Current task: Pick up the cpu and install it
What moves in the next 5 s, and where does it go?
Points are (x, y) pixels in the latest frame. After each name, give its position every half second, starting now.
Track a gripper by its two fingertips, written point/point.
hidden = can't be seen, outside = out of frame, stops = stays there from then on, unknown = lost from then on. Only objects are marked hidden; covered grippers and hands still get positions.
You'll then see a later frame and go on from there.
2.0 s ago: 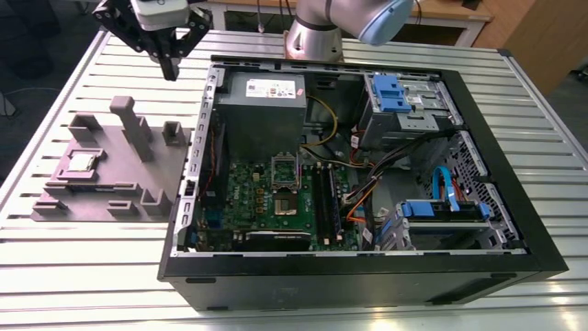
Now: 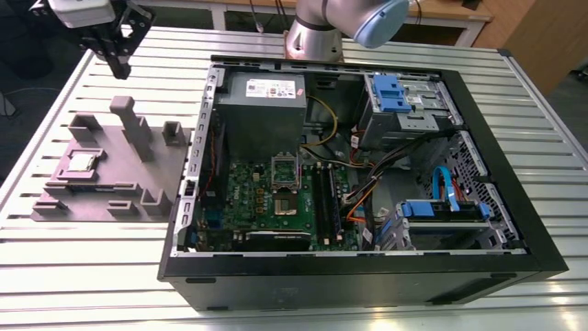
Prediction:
gripper: (126, 79)/(126, 79) (117, 79)/(117, 79) (107, 80)/(107, 80) (97, 80)/(97, 80) (89, 79)/(89, 79) (81, 79)/(81, 79) (72, 79)/(72, 79) (63, 79)/(63, 79) (53, 79)/(53, 79) (43, 79)/(43, 79) (30, 79)/(30, 79)

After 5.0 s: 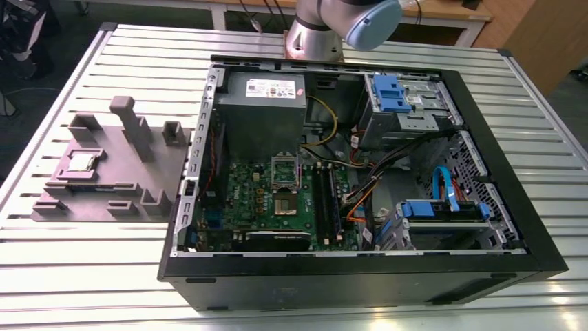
gripper: (30, 79)/(30, 79) (22, 78)/(22, 78) (20, 78)/(20, 78) (19, 78)/(19, 78) (19, 78)/(19, 78) (23, 79)/(15, 78) (31, 79)/(6, 77) (38, 78)/outside stops

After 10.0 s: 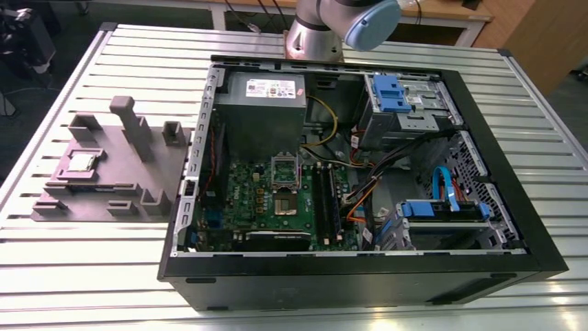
gripper: (48, 90)/(0, 88) (49, 91)/(1, 89) (50, 92)/(3, 90) (50, 93)/(4, 92) (51, 94)/(5, 93) (52, 95)/(6, 94) (53, 96)/(6, 95) (53, 97)/(7, 96) stops

